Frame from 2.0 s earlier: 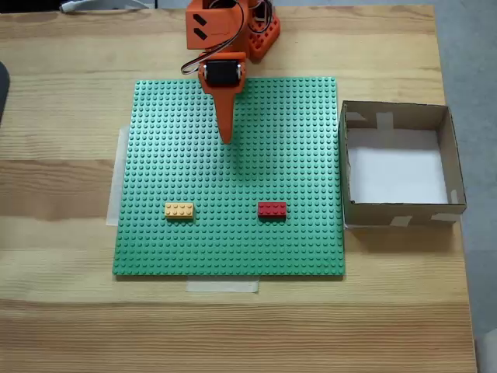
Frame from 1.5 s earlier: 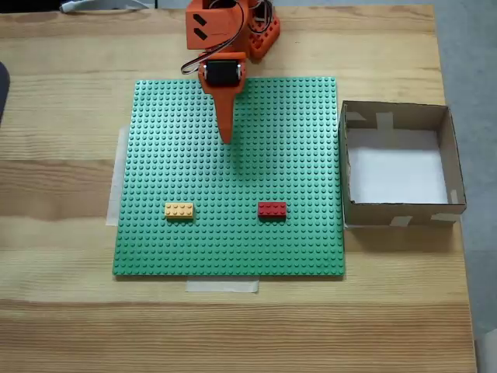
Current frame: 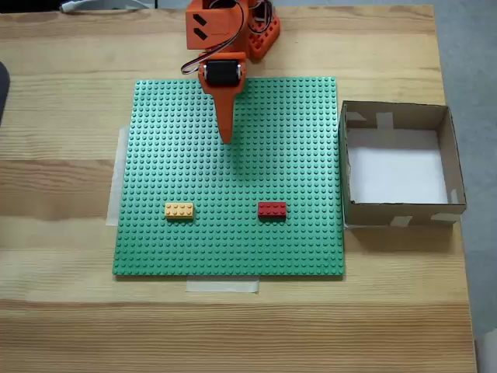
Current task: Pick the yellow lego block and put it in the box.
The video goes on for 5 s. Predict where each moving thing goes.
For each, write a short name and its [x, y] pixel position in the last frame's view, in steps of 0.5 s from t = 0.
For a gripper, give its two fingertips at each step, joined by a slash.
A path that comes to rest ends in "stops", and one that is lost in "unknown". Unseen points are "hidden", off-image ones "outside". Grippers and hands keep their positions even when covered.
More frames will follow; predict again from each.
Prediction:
orange robot gripper: [226, 142]/[227, 140] [226, 142]/[227, 140] [226, 142]/[227, 140] [226, 142]/[227, 140] [226, 142]/[227, 140] [226, 142]/[227, 140] [227, 138]/[227, 136] [216, 117]/[217, 115] [180, 110]/[182, 107] [140, 137]/[147, 125] [125, 172]/[138, 145]

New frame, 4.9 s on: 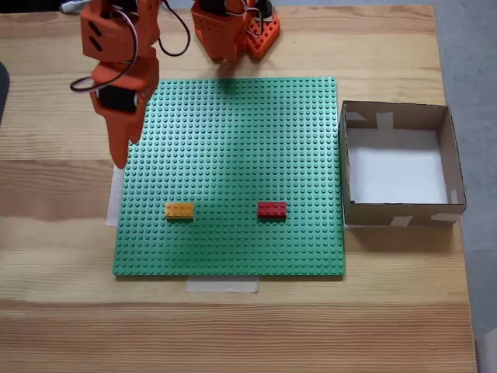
yellow lego block: [179, 211] [179, 211] [179, 211] [179, 211] [179, 211] [179, 211] [179, 211] [180, 209] [181, 206] [182, 203] [182, 200]
orange robot gripper: [120, 167]/[134, 141] [142, 192]/[152, 158] [159, 216]/[167, 176] [165, 216]/[172, 180] [164, 226]/[170, 190] [169, 232]/[175, 196] [171, 232]/[177, 197] [173, 230]/[178, 197] [174, 226]/[178, 197] [175, 221]/[179, 197] [175, 211]/[179, 194]

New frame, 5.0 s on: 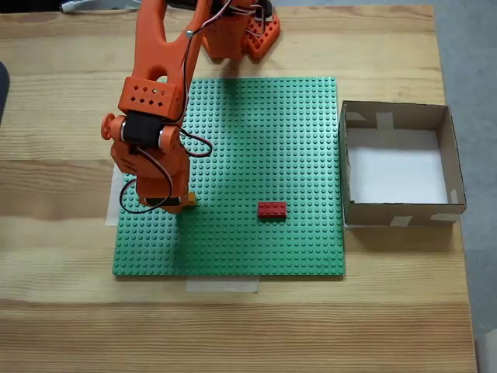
yellow lego block: [182, 200] [183, 194] [172, 170] [177, 147] [247, 150] [322, 148] [386, 132] [420, 125] [411, 131] [402, 136] [394, 142]
orange robot gripper: [175, 211]/[179, 194] [177, 206]/[179, 188] [165, 180]/[169, 164] [171, 155]/[173, 142] [242, 159]/[241, 145] [319, 158]/[313, 144] [386, 142]/[377, 129] [423, 133]/[410, 122] [416, 139]/[402, 128] [408, 144]/[394, 134] [402, 149]/[388, 139]

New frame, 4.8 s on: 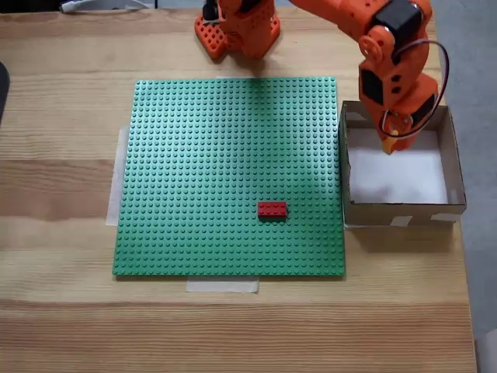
yellow lego block: [396, 140] [392, 144] [394, 155] [406, 164] [408, 165] [402, 164] [398, 173] stops
orange robot gripper: [404, 148]/[389, 138] [399, 152]/[385, 141] [401, 162]/[388, 152] [413, 172]/[399, 162] [415, 173]/[400, 163] [409, 173]/[394, 162] [414, 180]/[391, 164] [420, 164]/[392, 148] [397, 152]/[371, 138] [320, 148]/[304, 138] [251, 133]/[249, 129]

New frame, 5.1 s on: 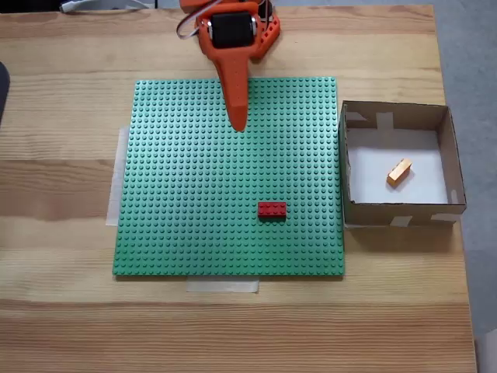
orange robot gripper: [239, 130]/[239, 127] [211, 120]/[212, 117] [212, 126]/[213, 123] [211, 136]/[212, 134] [220, 144]/[221, 141] stops

